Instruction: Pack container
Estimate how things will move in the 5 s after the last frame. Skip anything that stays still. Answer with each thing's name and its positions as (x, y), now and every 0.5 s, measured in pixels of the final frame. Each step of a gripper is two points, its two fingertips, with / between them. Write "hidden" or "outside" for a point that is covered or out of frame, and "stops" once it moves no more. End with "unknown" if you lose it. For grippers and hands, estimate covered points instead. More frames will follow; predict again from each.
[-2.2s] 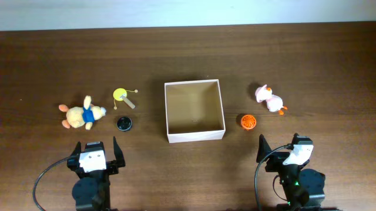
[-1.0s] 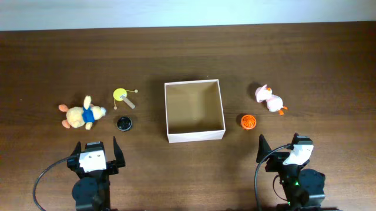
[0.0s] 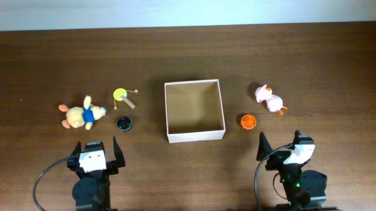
robot's right gripper: (262, 133)/(291, 133) (265, 131)/(297, 127) (257, 108)/(287, 104) (242, 116)/(262, 114) (241, 129)/(262, 129) (234, 130)/(253, 125) (238, 127)/(255, 123) (241, 125)/(251, 122) (241, 121)/(250, 121) (241, 113)/(250, 112) (240, 87)/(250, 86)

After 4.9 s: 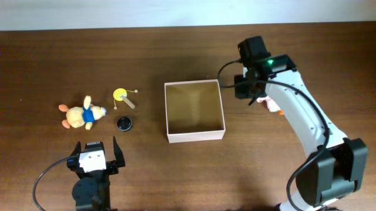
robot's right gripper: (241, 91)/(251, 90) (208, 84)/(218, 81) (201, 96)/(209, 93) (199, 94)/(207, 91) (200, 96)/(208, 93) (201, 96)/(209, 93) (200, 99)/(212, 95) (197, 100)/(210, 95) (197, 81)/(211, 75) (242, 84)/(258, 81) (249, 100)/(266, 98)

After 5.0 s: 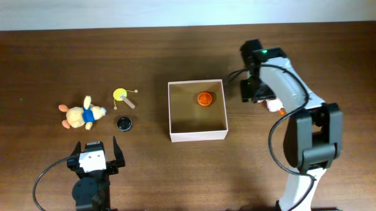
pink and white toy duck: (270, 99) (270, 99) (270, 99) (269, 98) (266, 84) (244, 82) (211, 95) (197, 111) (197, 131) (196, 132) (189, 112)
white open cardboard box: (198, 111) (198, 111) (198, 111) (198, 111) (198, 111) (198, 111) (198, 111) (198, 113) (199, 116) stops
robot's right gripper: (249, 100)/(266, 98) (257, 100)/(277, 99) (264, 107)/(282, 108) (272, 107)/(272, 107) (272, 95)/(272, 95) (252, 72)/(252, 72) (208, 91)/(208, 91) (205, 118)/(205, 117) (203, 135)/(203, 135) (198, 137)/(204, 130) (190, 112)/(197, 105)

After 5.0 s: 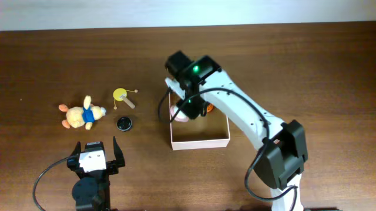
pink and white toy duck: (189, 112) (194, 110) (197, 123) (197, 131) (197, 132) (200, 136) stops
robot's left gripper: (80, 143)/(113, 138) (80, 143)/(113, 138) (80, 143)/(112, 138) (80, 143)/(112, 138) (80, 143)/(112, 138) (80, 143)/(113, 138) (80, 143)/(113, 138) (80, 143)/(112, 138) (80, 143)/(113, 138) (92, 139)/(123, 138) (106, 140)/(134, 138)
robot's right gripper: (191, 115)/(198, 108) (196, 109)/(201, 103) (201, 126)/(206, 121) (201, 135)/(205, 130) (200, 137)/(207, 131) (196, 140)/(208, 126) (190, 116)/(204, 103) (229, 72)/(250, 67) (262, 64)/(292, 67) (279, 62)/(309, 69) (279, 62)/(309, 69)

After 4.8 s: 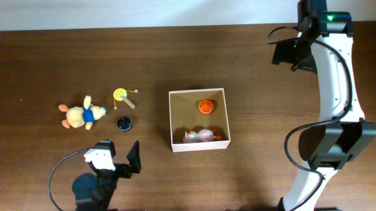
black round disc: (124, 124) (124, 124) hidden hidden hidden (124, 124) (124, 124) (124, 123) (122, 119) (121, 116) hidden
robot's left gripper: (108, 141)/(136, 142) (97, 123)/(128, 120) (109, 121)/(134, 117) (108, 136)/(133, 130) (106, 122)/(132, 116) (110, 124)/(136, 120) (111, 126)/(136, 121) (114, 129)/(134, 125) (118, 127)/(130, 125) (114, 110)/(127, 108) (124, 67)/(138, 65)

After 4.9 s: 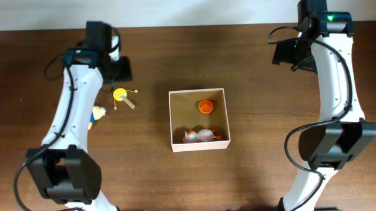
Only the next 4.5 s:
robot's left gripper: (117, 74)/(131, 72) (140, 66)/(155, 67) (178, 75)/(192, 79) (179, 97)/(192, 101) (181, 105)/(193, 109) (184, 101)/(196, 105) (182, 101)/(198, 106) (184, 97)/(200, 102) (188, 100)/(189, 101) (182, 99)/(183, 99)

